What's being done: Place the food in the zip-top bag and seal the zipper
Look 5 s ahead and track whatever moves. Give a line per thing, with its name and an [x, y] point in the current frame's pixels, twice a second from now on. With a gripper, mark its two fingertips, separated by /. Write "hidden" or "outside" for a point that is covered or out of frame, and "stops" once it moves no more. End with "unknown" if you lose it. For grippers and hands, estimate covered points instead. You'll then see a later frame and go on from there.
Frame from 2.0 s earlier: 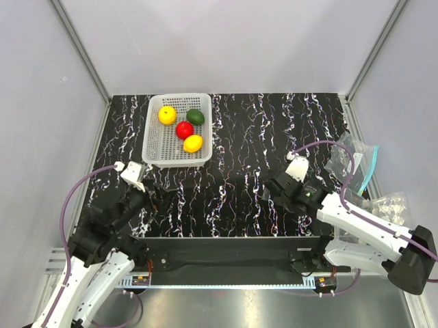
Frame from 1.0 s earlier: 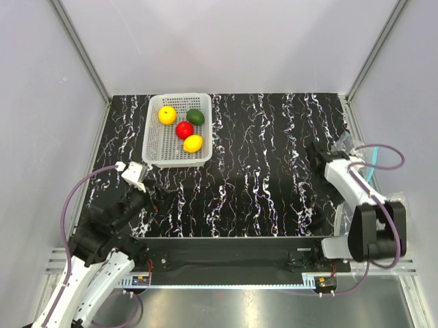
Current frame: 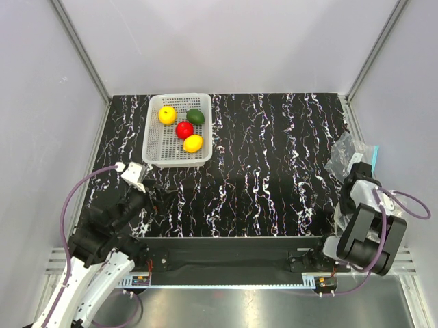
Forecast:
clear polka-dot zip-top bag: [373, 213] [377, 205] [335, 158] [294, 143] [284, 145] [281, 144] [274, 151] [265, 159] [264, 160] [266, 154] [276, 150]
robot's left gripper: [156, 181]/[177, 190] [155, 180]/[177, 190] [161, 180]/[182, 190] [207, 170]/[224, 178] [231, 161]/[248, 171] [252, 152]/[260, 156] [255, 158]/[255, 158] [252, 162]/[252, 162] [253, 161]/[253, 161] [247, 157]/[247, 157] [253, 151]/[253, 151]
robot's right gripper: [346, 212]/[346, 214] [353, 201]/[353, 201] [314, 163]/[314, 163] [281, 152]/[281, 152] [272, 152]/[272, 152] [270, 152]/[270, 152] [260, 154]/[272, 163] [265, 163]/[275, 163] [256, 171]/[262, 170] [280, 157]/[280, 157] [303, 150]/[303, 150]

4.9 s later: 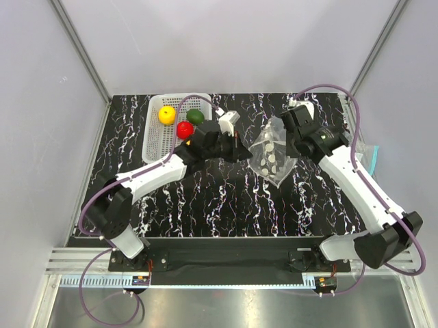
clear polka-dot zip-top bag: [273, 151] [285, 146] [282, 146] [280, 150] [280, 153] [279, 154] [276, 154] [271, 157] [275, 159] [277, 161] [272, 162]
yellow lemon: [193, 143] hidden [193, 143] [193, 143] [192, 144] [194, 137] [225, 137] [257, 152] [262, 155] [266, 157] [285, 177]
robot's left gripper: [251, 155]/[251, 155] [256, 146]/[263, 148] [202, 121]/[221, 122] [175, 144]/[196, 145] [178, 143]/[198, 146] [186, 140]/[200, 142] [212, 135]/[224, 140] [252, 153]/[261, 161] [259, 158]/[270, 161] [257, 156]/[270, 158] [252, 159]/[271, 164]
robot's right gripper: [295, 151]/[295, 151] [300, 146]/[300, 146] [291, 144]/[291, 144] [291, 149]/[291, 149] [291, 152]/[291, 152] [290, 152]/[290, 152] [286, 151]/[286, 151] [280, 153]/[280, 153] stops

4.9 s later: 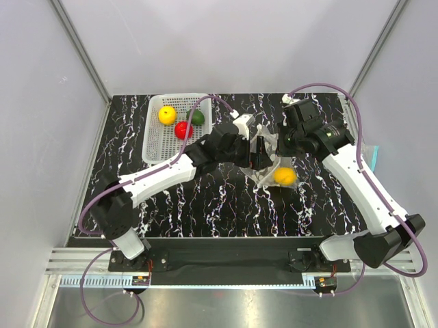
red tomato: [183, 131] [183, 131] [183, 131] [183, 131] [185, 130] [208, 132] [237, 146] [258, 157] [265, 164] [268, 172] [270, 177]
robot's left gripper: [252, 159]/[271, 163] [207, 131]/[227, 133] [170, 137]/[191, 136] [173, 128]/[193, 127] [174, 136]/[189, 136] [190, 135]/[204, 134] [234, 153]/[246, 159] [255, 165]/[267, 171] [253, 163]/[269, 171] [247, 159]/[266, 168] [191, 127]/[212, 127]

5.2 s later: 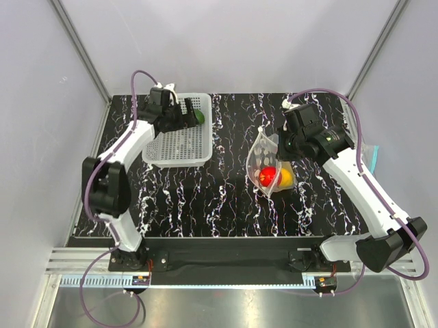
green avocado: [195, 117] [195, 117] [195, 118] [191, 121] [202, 118] [240, 146] [254, 166] [259, 180] stops
robot's left gripper: [179, 128]/[198, 123] [185, 123]/[201, 114] [191, 125]/[201, 115] [187, 126]/[196, 119] [200, 125]/[210, 122] [236, 152]/[247, 157] [259, 168]/[271, 174] [243, 160]/[265, 169] [178, 129]/[201, 129] [164, 112]/[185, 113] [159, 115]/[178, 117]

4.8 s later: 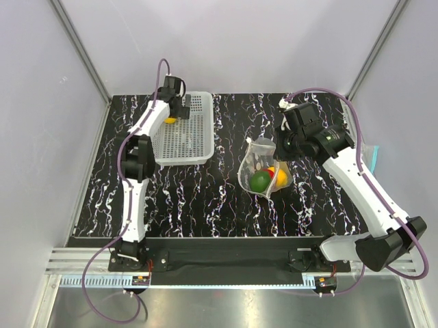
yellow lemon: [278, 177] [277, 178] [276, 179] [276, 179] [276, 179] [275, 178] [277, 178] [278, 179] [282, 180] [277, 185] [276, 187]
yellow apple: [169, 113] [170, 114] [172, 105] [186, 107] [218, 137] [243, 154] [258, 162] [259, 162] [262, 161] [261, 165] [261, 167]
robot's left gripper: [162, 116]/[182, 117] [161, 120]/[180, 121] [167, 121]/[182, 121] [174, 119]/[188, 118] [215, 146]/[229, 153] [240, 172]/[253, 182] [248, 167]/[264, 177] [243, 166]/[259, 175] [252, 167]/[255, 168] [249, 166]/[255, 169] [220, 170]/[238, 178]

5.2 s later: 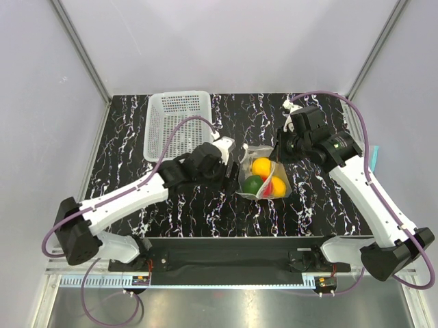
clear polka-dot zip-top bag: [264, 174] [261, 173] [230, 166] [246, 177] [243, 179] [238, 184] [238, 183] [232, 181] [224, 177] stops
yellow lemon: [276, 187] [276, 187] [205, 183] [255, 205] [248, 205] [241, 211] [243, 211] [229, 208] [218, 203] stops
red tomato: [264, 185] [262, 185] [215, 178] [249, 192] [244, 191] [236, 197] [236, 194] [231, 192] [225, 188] stops
green avocado: [253, 185] [251, 182] [234, 175] [240, 176] [252, 172] [239, 175] [239, 173] [236, 173] [231, 169] stops
yellow apple: [261, 167] [264, 166] [214, 171] [254, 178] [247, 178] hidden [231, 187] [229, 184] [225, 179] [221, 177] [221, 178]
robot's left gripper: [220, 178]/[238, 186] [232, 179]/[232, 179] [238, 159]/[238, 159] [226, 168]/[226, 168] [225, 173]/[225, 173] [234, 177]/[234, 177] [232, 177]/[232, 177] [223, 167]/[223, 167] [222, 166]/[222, 166] [214, 167]/[214, 167] [214, 167]/[214, 167]
robot's right gripper: [271, 158]/[271, 158] [269, 161]/[269, 161] [260, 160]/[260, 160] [261, 162]/[261, 162] [258, 172]/[258, 172] [241, 167]/[244, 168] [241, 168]/[248, 169] [246, 176]/[246, 176] [227, 175]/[238, 174] [229, 163]/[244, 161] [230, 145]/[249, 147]

